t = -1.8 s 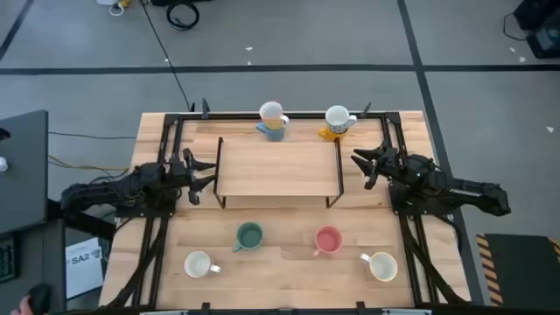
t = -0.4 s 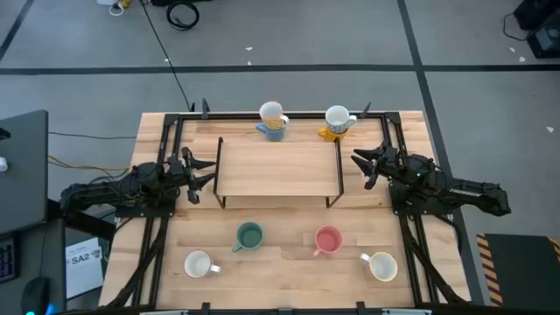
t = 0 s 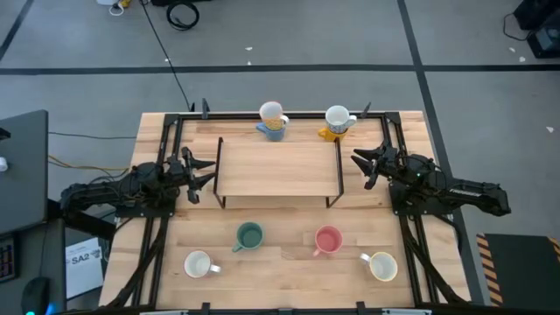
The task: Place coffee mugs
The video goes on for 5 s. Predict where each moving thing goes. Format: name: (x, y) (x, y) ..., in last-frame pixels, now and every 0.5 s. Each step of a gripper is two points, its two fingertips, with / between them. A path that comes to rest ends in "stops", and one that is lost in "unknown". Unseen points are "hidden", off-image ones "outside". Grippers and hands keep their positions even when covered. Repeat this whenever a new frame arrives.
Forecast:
white speckled mug: (200, 264) (200, 264) (200, 264) (200, 264) (200, 264) (200, 264) (200, 264) (200, 264) (200, 265) (206, 266) (233, 244)
robot's left gripper: (217, 163)/(218, 172) (212, 158)/(213, 167) (206, 150)/(207, 164) (223, 164)/(223, 179) (220, 213)/(217, 228) (193, 239)/(196, 253) (185, 248)/(193, 261) (188, 250)/(196, 261) (192, 255)/(195, 259) (197, 259)/(197, 260) (233, 231)/(233, 231)

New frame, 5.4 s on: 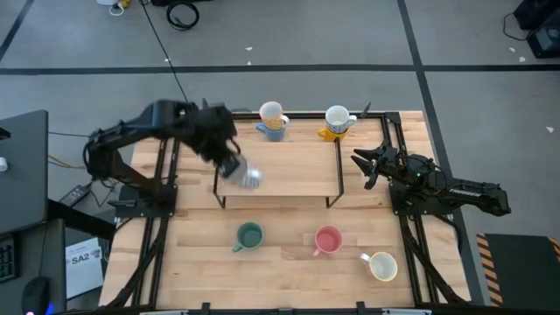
white speckled mug: (242, 174) (237, 153) (234, 140) stops
robot's left gripper: (232, 162)/(233, 163) (226, 131)/(227, 131) (226, 132)/(226, 132) (225, 132)/(226, 132) (226, 132)/(226, 133) (226, 132)/(227, 133) (225, 131)/(228, 134) (224, 130)/(229, 135) (223, 128)/(228, 134) (221, 110)/(225, 117) (218, 96)/(222, 103)
robot's right gripper: (351, 155)/(353, 150) (351, 155)/(353, 150) (351, 155)/(353, 150) (351, 155)/(353, 150) (351, 155)/(353, 150) (351, 155)/(353, 150) (351, 155)/(353, 150) (351, 155)/(353, 150) (353, 152)/(355, 147) (359, 141)/(361, 136) (331, 107)/(335, 102)

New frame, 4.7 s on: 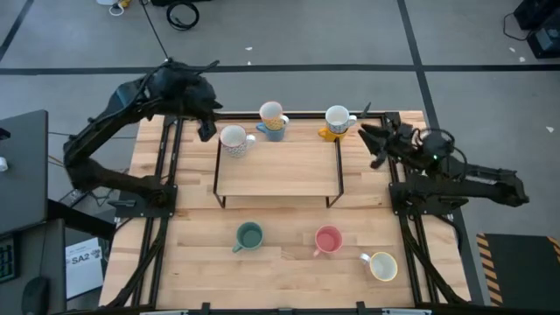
robot's left gripper: (223, 107)/(226, 115) (217, 96)/(221, 103) stops
robot's right gripper: (356, 128)/(359, 123) (313, 99)/(318, 94) (286, 107)/(290, 102) (284, 114)/(288, 109) (282, 118)/(285, 114) (282, 120)/(286, 116) (283, 123)/(286, 118) (282, 121)/(285, 116) stops

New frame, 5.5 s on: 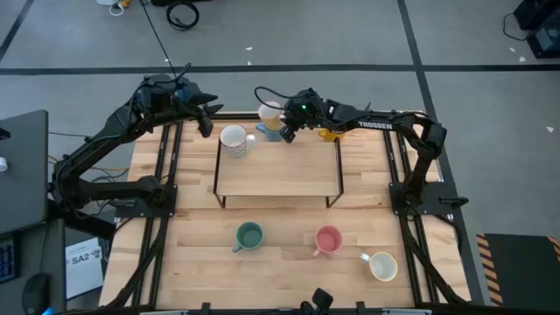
robot's right gripper: (282, 119)/(283, 116) (284, 122)/(286, 119) (285, 122)/(286, 119) (284, 117)/(286, 115) (284, 115)/(285, 112) (285, 117)/(287, 115) (288, 120)/(289, 117) (287, 121)/(290, 117) (285, 111)/(288, 108) (283, 109)/(287, 105) (273, 107)/(279, 99)

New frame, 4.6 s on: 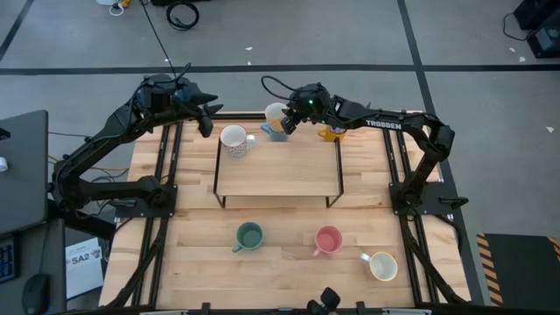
white mug with yellow pattern: (278, 117) (278, 117) (278, 117) (278, 117) (280, 117) (282, 116) (284, 115) (284, 115) (283, 110) (282, 113) (278, 149)
robot's right gripper: (283, 109)/(287, 105) (271, 104)/(276, 96) (273, 105)/(277, 96) (272, 119)/(274, 110) (276, 123)/(278, 114) (280, 123)/(281, 117) (281, 122)/(281, 121) (281, 122)/(281, 121) (279, 116)/(279, 115) (281, 121)/(281, 120) (281, 169)/(280, 168)

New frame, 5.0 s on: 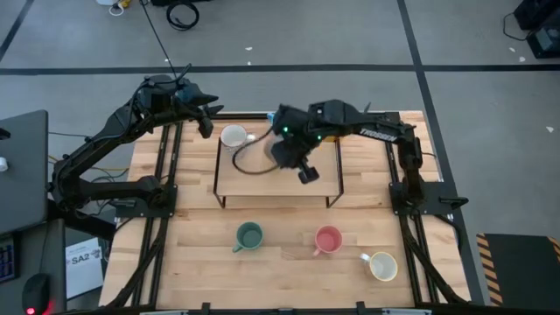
white mug with yellow pattern: (278, 149) (277, 163) (277, 163) (276, 164) stops
robot's left gripper: (219, 98)/(224, 106) (219, 99)/(224, 105) (219, 99)/(224, 105) (219, 99)/(224, 105) (219, 99)/(224, 105) (219, 99)/(224, 105) (219, 97)/(224, 104) (234, 93)/(238, 101) (273, 127)/(274, 136) (274, 146)/(276, 154) (266, 153)/(268, 160)
robot's right gripper: (281, 169)/(280, 168) (280, 178)/(279, 177) (280, 179)/(279, 177) (279, 179)/(278, 176) (280, 179)/(278, 175) (280, 179)/(276, 173) (285, 173)/(281, 166) (314, 155)/(311, 147) (310, 156)/(307, 149) (309, 151)/(307, 145) (309, 151)/(307, 144)

